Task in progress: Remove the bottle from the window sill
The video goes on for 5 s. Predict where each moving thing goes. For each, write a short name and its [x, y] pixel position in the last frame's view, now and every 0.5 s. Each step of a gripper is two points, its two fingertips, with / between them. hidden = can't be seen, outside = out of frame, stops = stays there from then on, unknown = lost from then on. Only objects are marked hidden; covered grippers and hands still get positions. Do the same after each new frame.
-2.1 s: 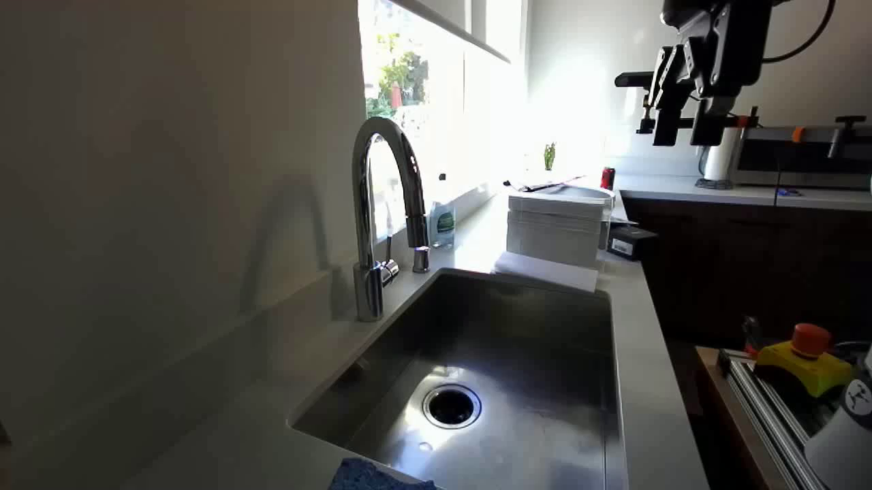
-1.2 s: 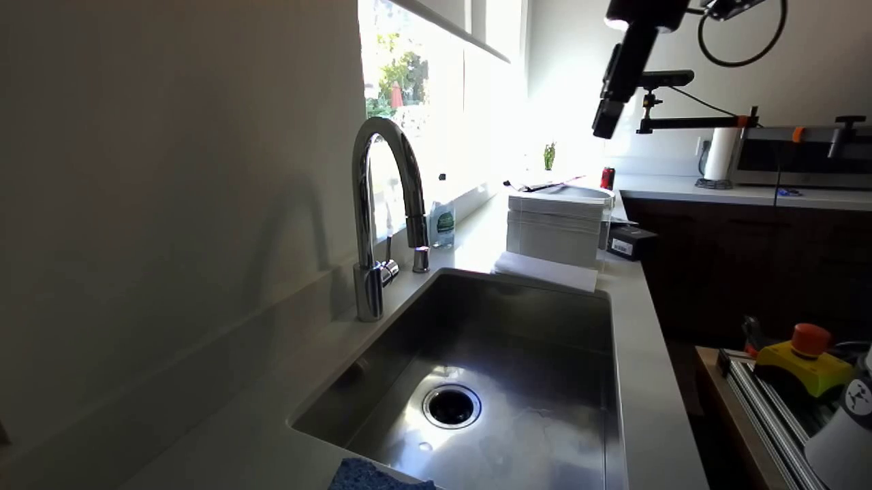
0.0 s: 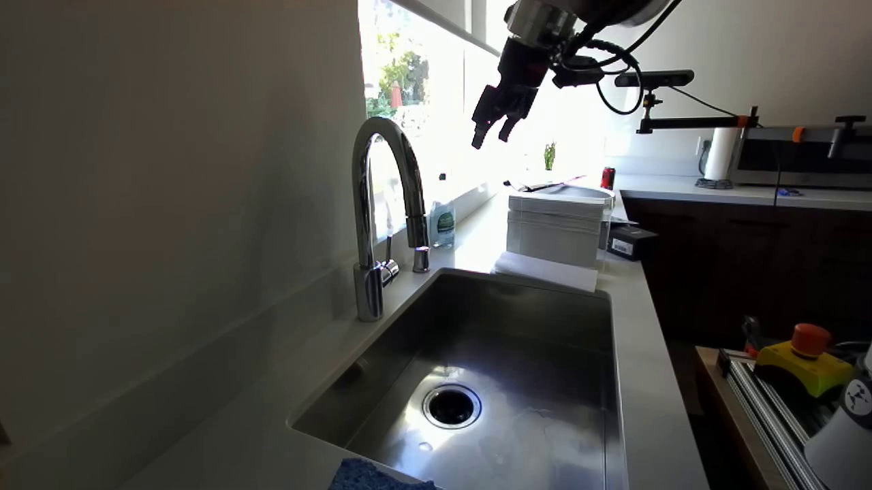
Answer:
gripper: [501, 140]/[476, 148] [490, 137]/[461, 142] [472, 136]/[442, 141] [470, 135]/[441, 140] [467, 142]/[437, 147] [449, 150]/[422, 154] [434, 155]/[408, 158] [422, 156]/[397, 157] [421, 158]/[396, 159] [418, 160]/[394, 161] [409, 161]/[388, 162]

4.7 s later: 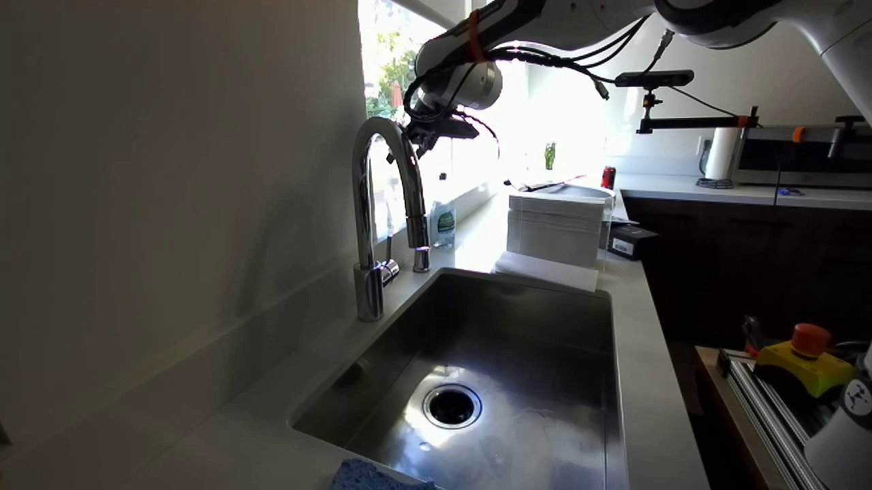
clear plastic water bottle: [392, 197] [392, 197] [392, 197] [392, 197] [392, 197] [392, 197] [392, 197] [393, 196] [399, 195] [418, 210] [442, 230]
gripper: [413, 161]/[390, 161] [403, 164]/[388, 164] [395, 163]/[394, 163] [398, 162]/[389, 162] [403, 157]/[383, 157] [394, 158]/[378, 158] [389, 160]/[382, 160] [390, 159]/[384, 159] [395, 147]/[388, 146] [410, 133]/[403, 131] [441, 134]/[434, 133]

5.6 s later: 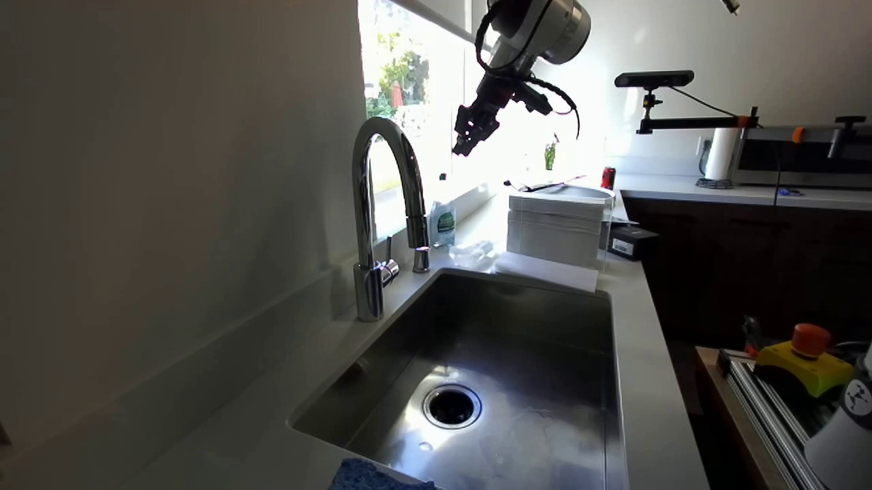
gripper: [465, 155]/[456, 153] [462, 144]/[437, 141] [475, 168]/[446, 170] [489, 180]/[459, 184] [491, 196]/[459, 199] [491, 196]/[459, 199] [486, 206]/[455, 205] [488, 221]/[457, 220] [489, 234]/[458, 234] [488, 241]/[458, 240] [490, 244]/[460, 243]

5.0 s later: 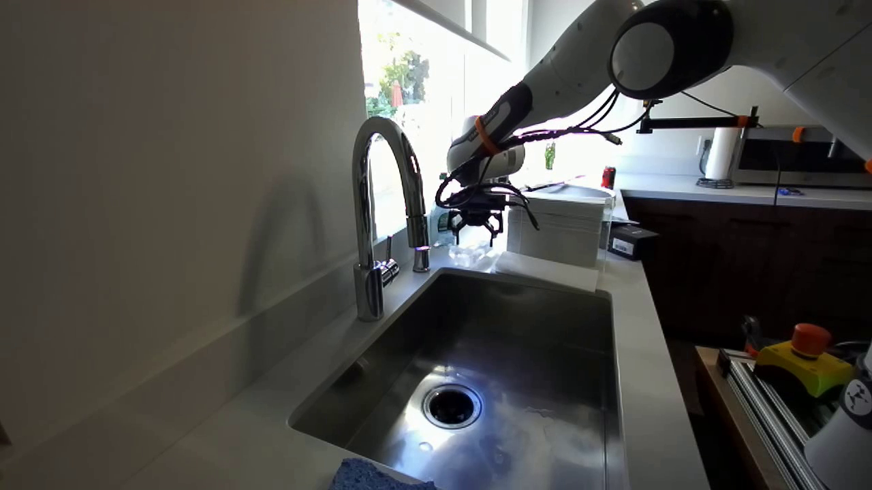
clear plastic water bottle: [471, 255] [471, 255] [469, 255] [464, 251] [454, 241] [449, 236] [456, 238] [462, 241] [466, 242] hidden hidden
gripper: [490, 244]/[460, 243] [489, 248]/[459, 246] [484, 252]/[462, 250] [479, 251]/[462, 249] [466, 240]/[449, 238] [462, 233]/[444, 232] [463, 225]/[444, 224] [473, 226]/[454, 224] [474, 228]/[455, 227] [471, 239]/[453, 240] [465, 244]/[446, 246]

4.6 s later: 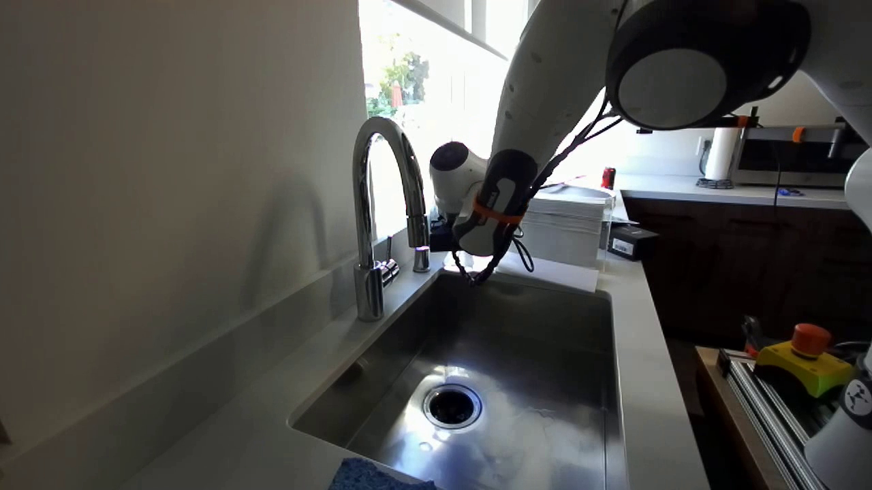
gripper: [470, 241]/[451, 242] [465, 244]/[446, 245] [466, 224]/[447, 224] [479, 227]/[461, 227] [479, 227]/[461, 228] [481, 225]/[463, 227] [484, 213]/[466, 216] [485, 200]/[466, 203] [482, 206]/[464, 209] [479, 211]/[462, 215] [479, 216]/[461, 220]

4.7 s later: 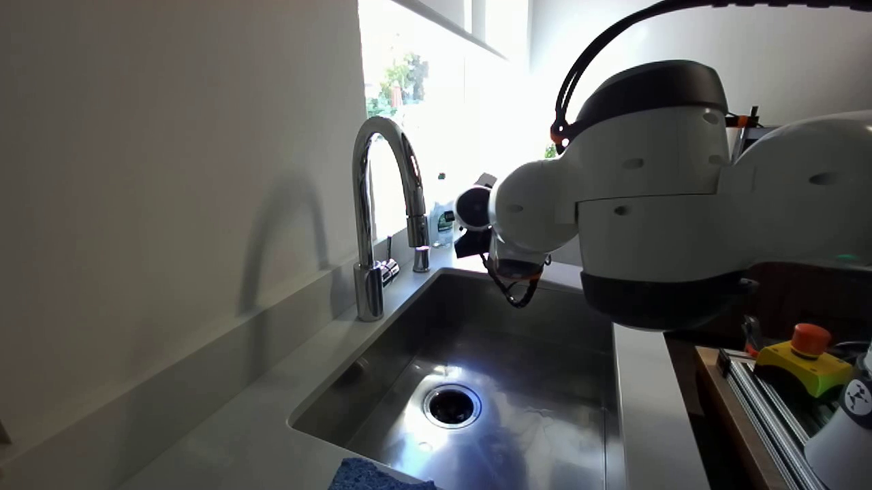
gripper: [478, 211]/[461, 215] [477, 228]/[460, 232] [476, 228]/[458, 231] [476, 217]/[458, 220] [475, 214]/[457, 217] [477, 193]/[459, 197] [482, 196]/[464, 199] [481, 212]/[463, 214] [483, 227]/[465, 230] [485, 227]/[463, 229] [487, 224]/[456, 226]

